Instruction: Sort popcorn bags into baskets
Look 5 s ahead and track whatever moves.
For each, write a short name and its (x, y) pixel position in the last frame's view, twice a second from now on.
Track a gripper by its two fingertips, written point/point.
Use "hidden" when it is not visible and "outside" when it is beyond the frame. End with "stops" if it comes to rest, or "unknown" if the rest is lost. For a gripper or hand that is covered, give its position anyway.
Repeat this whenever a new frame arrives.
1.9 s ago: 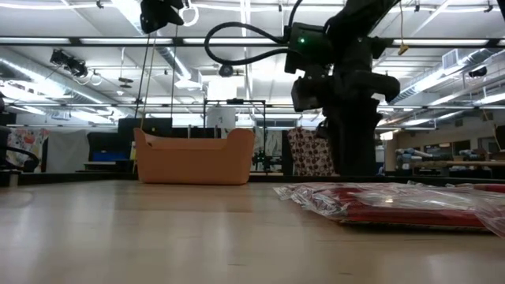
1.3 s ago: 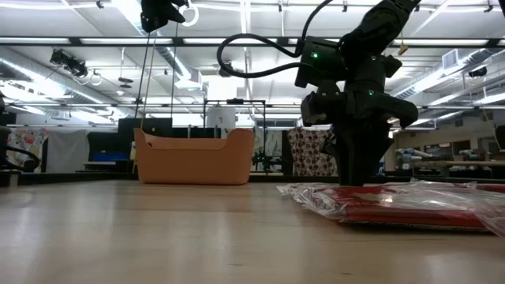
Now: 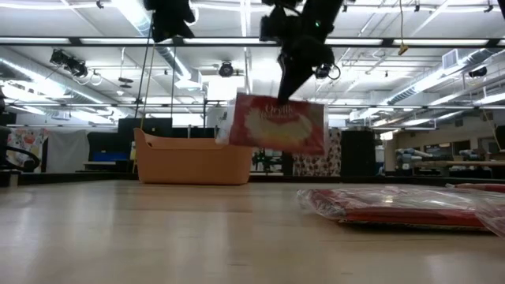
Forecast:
red wrapped popcorn bag: (275, 125) (274, 84) (272, 43) (273, 43) (256, 28) (251, 23) (231, 61) (204, 112) hidden hidden hidden
robot's left gripper: (191, 37)/(193, 23) (223, 38)/(226, 16) (227, 27)/(230, 7) (232, 26)/(236, 8) (235, 27)/(238, 12) (234, 20)/(234, 19) (216, 60)/(217, 58) (188, 109)/(189, 107) (178, 130)/(186, 120) (176, 100)/(185, 92) (201, 77)/(204, 66)
robot's right gripper: (280, 101)/(280, 101) (271, 43)/(271, 43) (277, 24)/(277, 24) (279, 24)/(279, 24) (262, 7)/(262, 7) (262, 2)/(263, 2) outside outside outside outside (354, 47)/(355, 56)

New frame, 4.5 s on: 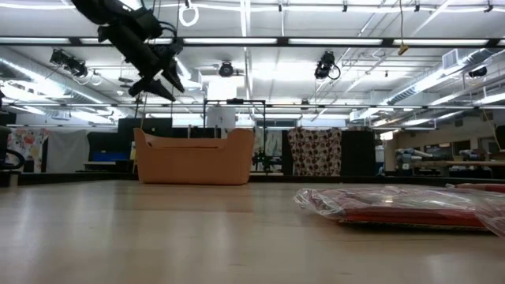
red wrapped popcorn bag: (496, 192) (496, 192) (496, 192) (496, 192) (494, 189) (491, 182) (487, 175) (441, 143) (367, 93) (293, 43) (260, 19)
robot's left gripper: (176, 100)/(185, 92) (201, 77)/(204, 66) (196, 53)/(200, 41) (194, 42)/(197, 29) (194, 42)/(197, 29) (194, 42)/(197, 29) (196, 38)/(198, 25) (208, 29)/(203, 12) (229, 36)/(219, 14) (240, 20)/outside (236, 13)/(233, 6)
robot's right gripper: outside (354, 47)/(355, 56) (449, 117)/(455, 122) outside outside outside outside (433, 114)/(431, 115) (298, 15)/(298, 18) outside outside

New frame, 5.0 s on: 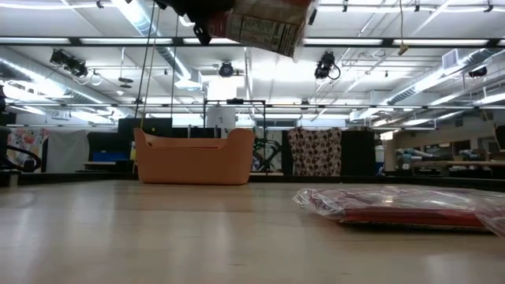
red wrapped popcorn bag: (260, 19) (252, 23) (200, 73) (192, 92) (183, 111) (174, 129) (176, 136) (178, 143) (180, 148) stops
robot's left gripper: (236, 13)/(233, 6) (225, 11)/(224, 8) (190, 59)/(191, 57) (168, 78)/(169, 77) (166, 93)/(168, 93) (174, 113)/(176, 114) (223, 110)/(232, 108) (233, 101)/(241, 95) (236, 61)/(232, 43) (227, 50)/(222, 37) (217, 11)/outside
robot's right gripper: outside outside (299, 2)/(302, 16) (297, 17)/(299, 29) (297, 8)/(298, 22) (298, 3)/(298, 17) (298, 2)/(298, 16) outside/(298, 12) (348, 22)/(344, 38) outside/(402, 14) outside/(474, 81)

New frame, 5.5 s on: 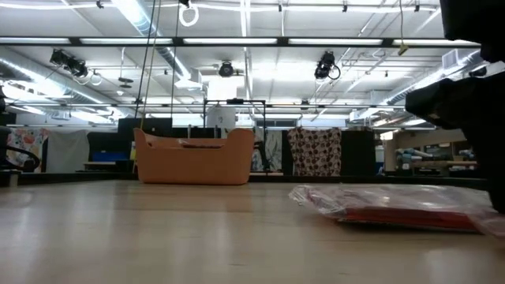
red wrapped popcorn bag: (401, 207) (345, 197) (288, 188) (266, 184) (266, 184) (266, 184) (265, 183) (264, 182) (262, 156) (250, 105) (231, 101)
red wrapped popcorn bag: (497, 224) (422, 209) (348, 194) (318, 188) stops
robot's left gripper: outside outside (202, 16)/(198, 1) (233, 87)/(234, 81) (270, 132)/(274, 133) (277, 159)/(284, 165) (275, 181)/(279, 190) (272, 188)/(273, 189) (271, 146)/(271, 146) (258, 84)/(258, 84) (226, 58)/(226, 58)
robot's right gripper: outside (395, 210)/(364, 195) (294, 140)/(289, 136) (327, 59)/(323, 60) (341, 44)/(337, 46) (344, 42)/(341, 44) (343, 38)/(340, 41) (344, 35)/(341, 39) (344, 37)/(341, 40) stops

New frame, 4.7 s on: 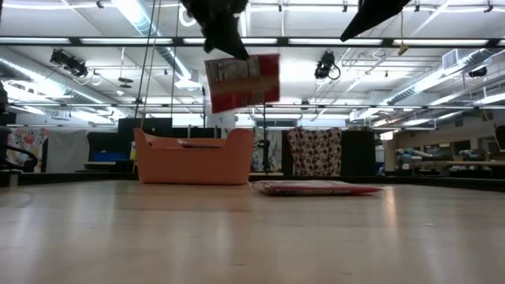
red wrapped popcorn bag: (243, 82) (222, 113) (208, 133) (204, 137) (200, 141) stops
red wrapped popcorn bag: (316, 188) (316, 188) (316, 188) (316, 188) (316, 188) (316, 188) (316, 187) (315, 179) (275, 129) (232, 79) (215, 89)
robot's left gripper: (249, 61)/(249, 61) (222, 79)/(222, 79) (215, 116)/(216, 119) (225, 102)/(225, 101) (218, 50)/(220, 43) (199, 11)/(201, 1) (195, 7)/outside (191, 12)/(192, 2) (186, 18)/(186, 7) outside outside
robot's right gripper: (343, 39)/(341, 40) (339, 35)/(339, 37) (338, 33)/(338, 37) (349, 52)/(340, 62) (327, 121)/(314, 123) (320, 185)/(308, 176) (327, 197)/(318, 190) (318, 182)/(317, 182) (270, 101)/(270, 101) (239, 50)/(239, 50) (214, 61)/(214, 61)

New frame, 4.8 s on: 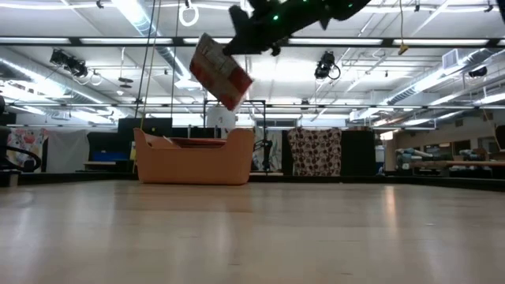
red wrapped popcorn bag: (221, 72) (207, 114) (201, 139) stops
robot's left gripper: outside outside outside outside (160, 12)/outside (145, 37)/(144, 22) (142, 63)/(142, 49) (144, 82)/(144, 68) stops
robot's right gripper: (227, 49)/(227, 49) (206, 91)/(207, 91) (209, 103)/(213, 102) (251, 58)/(254, 59) (290, 58)/(291, 59) (326, 65)/(326, 66) (344, 82)/(344, 83) (363, 67)/(363, 68) (373, 45)/(373, 46) (391, 31)/(391, 32) (409, 30)/(408, 31)

